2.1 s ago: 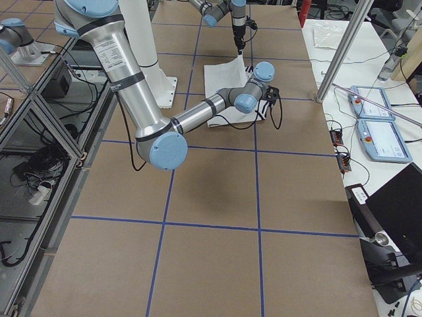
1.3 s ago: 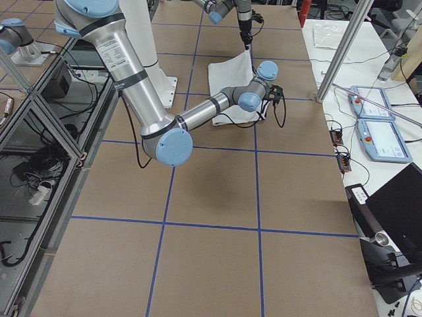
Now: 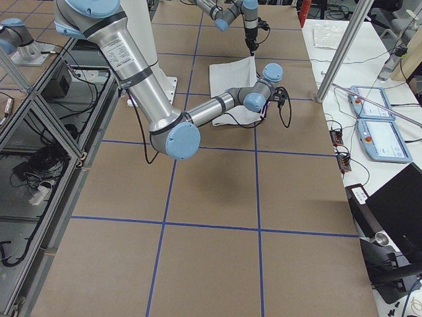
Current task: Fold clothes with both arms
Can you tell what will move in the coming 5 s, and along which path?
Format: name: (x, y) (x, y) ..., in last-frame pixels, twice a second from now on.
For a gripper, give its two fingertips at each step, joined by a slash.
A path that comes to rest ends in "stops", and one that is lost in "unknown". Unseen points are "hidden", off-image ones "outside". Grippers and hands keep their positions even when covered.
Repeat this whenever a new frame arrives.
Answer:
white shirt with black trim: (238, 93) (238, 94) (239, 94) (239, 94) (239, 94) (239, 94) (238, 95) (231, 103) (224, 110) (216, 116) (208, 119)
robot's left gripper: (252, 56)/(252, 56) (251, 56)/(252, 57) (249, 51)/(255, 56) (249, 48)/(256, 53) (249, 45)/(255, 50) stops
robot's right gripper: (257, 109)/(257, 110) (259, 104)/(258, 109) (257, 98)/(254, 112) (235, 103)/(232, 117) (223, 111)/(219, 125) (220, 115)/(217, 126) (218, 119)/(217, 121) (215, 119)/(215, 119) (205, 123)/(205, 123) (172, 129)/(172, 129) (150, 123)/(148, 127)

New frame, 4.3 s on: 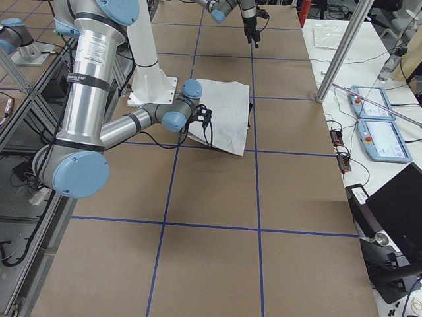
white shirt with black trim: (219, 116) (211, 118) (203, 121) (196, 124) (196, 124) (196, 124) (196, 124) (196, 124) (200, 121) (209, 114) (217, 108)
robot's left gripper: (250, 44)/(256, 48) (250, 44)/(256, 48) (245, 48)/(250, 52) (219, 64)/(224, 69) (197, 77)/(203, 83) (193, 80)/(198, 87) (193, 82)/(198, 88) (195, 85)/(196, 87) (196, 85)/(197, 85) (211, 80)/(211, 80) (228, 73)/(229, 73)
robot's right gripper: (185, 130)/(185, 130) (153, 126)/(153, 127) (160, 110)/(157, 121) (197, 91)/(192, 107) (211, 88)/(206, 105) (212, 88)/(207, 105) (212, 89)/(207, 105) (212, 89)/(206, 106) (212, 91)/(207, 107) (213, 91)/(208, 107) (216, 88)/(211, 105)

